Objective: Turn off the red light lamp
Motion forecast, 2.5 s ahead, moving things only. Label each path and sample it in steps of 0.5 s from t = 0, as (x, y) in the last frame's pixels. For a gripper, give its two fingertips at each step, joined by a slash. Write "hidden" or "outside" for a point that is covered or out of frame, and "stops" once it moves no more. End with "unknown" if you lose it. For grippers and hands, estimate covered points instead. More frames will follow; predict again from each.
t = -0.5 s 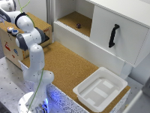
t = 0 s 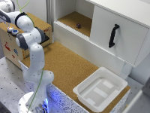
gripper: (9, 22)/(6, 23) (9, 24)/(9, 24) (9, 25)/(9, 25) (10, 19)/(10, 19) (19, 16)/(13, 17) (29, 18)/(21, 18)

